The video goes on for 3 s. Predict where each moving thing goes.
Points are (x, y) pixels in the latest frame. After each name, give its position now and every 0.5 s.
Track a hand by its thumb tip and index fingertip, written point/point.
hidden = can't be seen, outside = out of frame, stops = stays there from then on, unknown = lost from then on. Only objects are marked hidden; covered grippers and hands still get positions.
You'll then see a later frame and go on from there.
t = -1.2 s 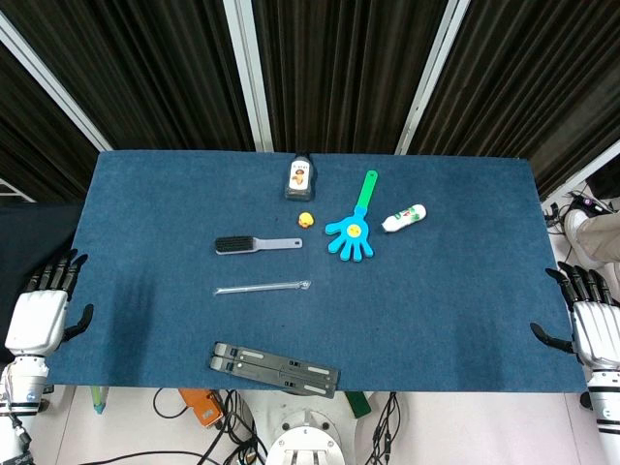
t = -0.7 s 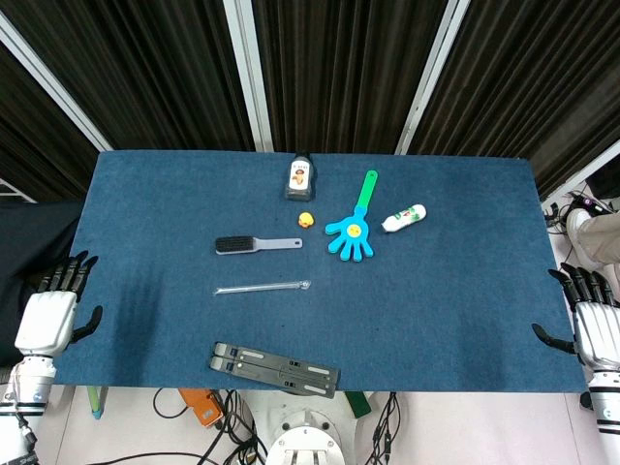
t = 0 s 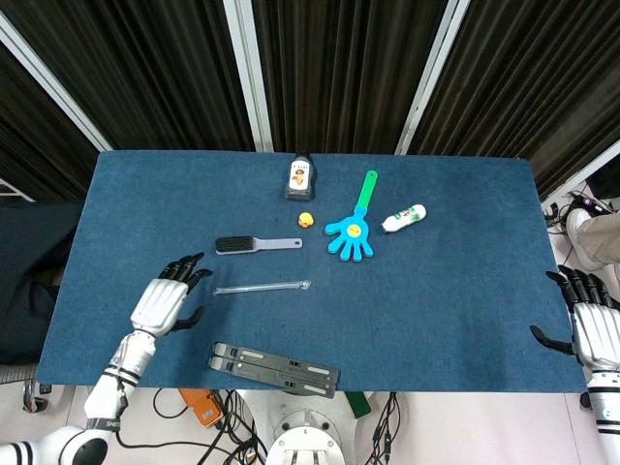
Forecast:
straw in clear plastic wrapper: (263, 287) (263, 287) (263, 287) (263, 288) (261, 282) (258, 269) (255, 258)
left robot hand: (201, 308)/(211, 273) (221, 302)/(230, 275) (234, 301)/(240, 279) (248, 299)/(253, 283) (251, 288)/(255, 277) (244, 274)/(247, 262) (237, 261)/(240, 249)

